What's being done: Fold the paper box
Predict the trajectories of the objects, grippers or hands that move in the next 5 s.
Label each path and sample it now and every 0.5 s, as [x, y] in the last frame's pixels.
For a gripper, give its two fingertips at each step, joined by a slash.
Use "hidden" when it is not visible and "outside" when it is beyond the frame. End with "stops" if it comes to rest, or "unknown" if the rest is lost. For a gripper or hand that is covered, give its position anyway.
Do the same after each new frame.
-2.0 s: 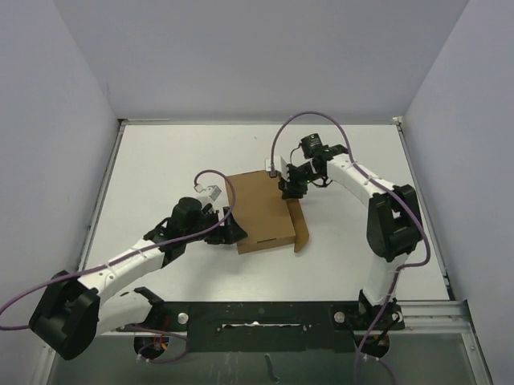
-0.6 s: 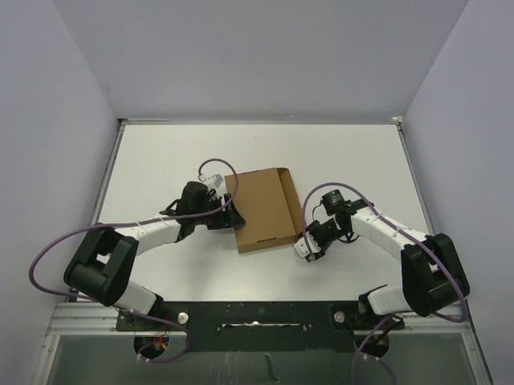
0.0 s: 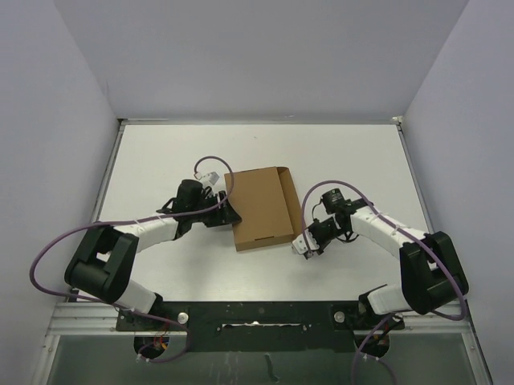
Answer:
robot's right gripper: [300, 244]/[299, 242] [301, 240]/[300, 238] [301, 236]/[300, 233] [302, 233]/[302, 231] [303, 232]/[303, 230] [302, 232]/[302, 230] [301, 232]/[301, 230] [301, 231]/[300, 229] [297, 231]/[296, 229] [293, 234]/[292, 228] [309, 206]/[309, 204]

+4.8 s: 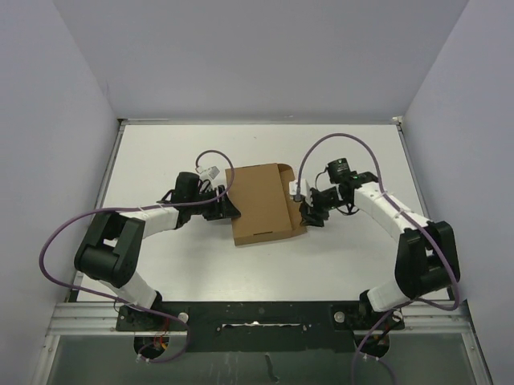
robot's left gripper: [231, 216]/[239, 214] [231, 216]/[240, 214] [233, 215]/[241, 214] [235, 214]/[244, 212] [231, 213]/[244, 211] [210, 189]/[230, 188] [199, 173]/[217, 168] [216, 180]/[231, 174] [233, 181]/[242, 179] [235, 179]/[244, 176] [235, 176]/[246, 173]
robot's right gripper: [301, 224]/[300, 211] [317, 206]/[318, 205] [301, 208]/[302, 208] [294, 206]/[295, 206] [308, 203]/[309, 202] [315, 182]/[321, 178] [310, 163]/[321, 158] [301, 170]/[302, 170] [285, 173]/[287, 172] [286, 175]/[288, 175] [299, 179]/[301, 178]

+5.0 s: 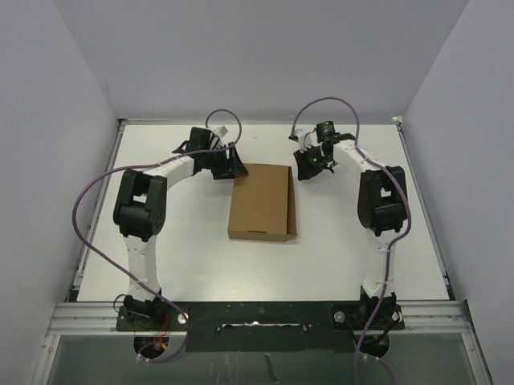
robot's left gripper: [235, 177]/[246, 173] [219, 185]/[233, 184] [220, 218]/[235, 217] [234, 223]/[244, 222] [242, 222]/[253, 222] [227, 211]/[245, 208] [236, 176]/[247, 172] [237, 182]/[248, 179] [238, 170]/[249, 167] [241, 171]/[250, 169] [230, 174]/[245, 170]
robot's right gripper: [299, 179]/[301, 178] [304, 212]/[306, 200] [301, 237]/[300, 232] [295, 242]/[294, 240] [297, 242]/[298, 241] [316, 218]/[316, 214] [298, 185]/[298, 182] [296, 186]/[296, 182] [294, 169]/[294, 166] [291, 170]/[290, 167] [303, 174]/[303, 167]

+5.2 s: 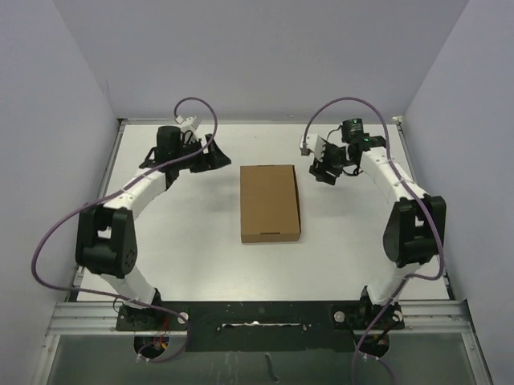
brown cardboard box: [271, 204] [271, 204] [272, 204] [274, 203] [289, 191] [298, 189] [299, 192] [295, 197] [295, 201] [295, 205] [291, 203]
robot's left gripper: [214, 165]/[230, 162] [210, 203]/[226, 199] [221, 212]/[237, 207] [226, 212]/[240, 204] [238, 210]/[250, 201] [253, 199]/[258, 196] [281, 190]/[283, 189] [295, 194]/[297, 194] [268, 191]/[276, 190] [242, 149]/[247, 148] [258, 166]/[262, 166]
robot's right gripper: [316, 180]/[320, 163] [305, 199]/[318, 190] [292, 200]/[300, 200] [299, 200]/[302, 201] [309, 201]/[310, 202] [313, 205]/[316, 206] [321, 198]/[322, 198] [289, 204]/[290, 204] [337, 186]/[340, 186] [316, 223]/[316, 222] [325, 236]/[325, 234]

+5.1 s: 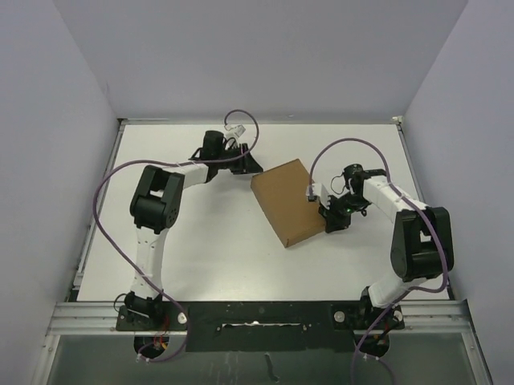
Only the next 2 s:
brown cardboard box: [291, 203] [283, 203] [279, 201] stops
robot's left gripper: [258, 171]/[262, 171] [237, 204]/[242, 203] [226, 198]/[233, 197] [177, 108]/[204, 111] [162, 107]/[192, 116]
robot's right gripper: [326, 231]/[327, 230] [322, 193]/[323, 192] [326, 187]/[327, 184] [370, 120]/[401, 98] [383, 99]/[416, 88]

